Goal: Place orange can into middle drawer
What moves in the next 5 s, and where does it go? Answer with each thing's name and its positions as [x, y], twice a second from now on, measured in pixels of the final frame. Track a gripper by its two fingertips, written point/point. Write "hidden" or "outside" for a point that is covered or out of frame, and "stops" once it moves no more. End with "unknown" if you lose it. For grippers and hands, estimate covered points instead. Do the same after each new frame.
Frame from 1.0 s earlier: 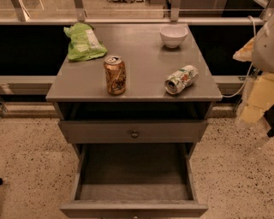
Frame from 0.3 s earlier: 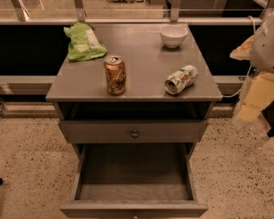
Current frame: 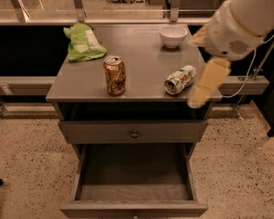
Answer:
robot gripper: [191, 106]/[188, 42] [164, 94]/[160, 38] [160, 94]/[157, 38] [154, 93]/[154, 39] [144, 93]/[151, 42] [135, 90]/[146, 42] [120, 86]/[133, 41] [105, 82]/[117, 44] [94, 83]/[103, 53] [94, 80]/[98, 58] [97, 79]/[98, 58]

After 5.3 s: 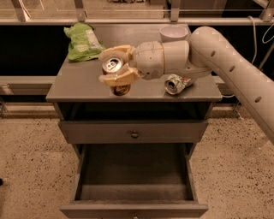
orange can: [116, 76] [126, 91] [135, 118] [145, 145] [149, 150] [153, 154] [160, 161] [167, 169] [170, 173] [170, 175] [171, 177]
robot gripper: [99, 79]/[98, 58] [110, 96]/[108, 75] [120, 121]/[119, 102] [131, 146]/[131, 129] [134, 151]/[135, 135] [141, 156]/[142, 139] [149, 163]/[151, 147] [158, 171]/[159, 156] [162, 175]/[163, 160] [162, 176]/[163, 162] [163, 178]/[164, 164]

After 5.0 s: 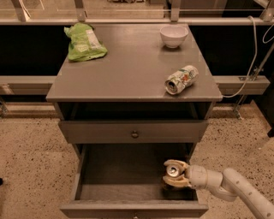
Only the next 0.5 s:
orange can: [171, 177] [172, 183]
robot gripper: [163, 178]/[164, 164] [166, 190]/[168, 155]

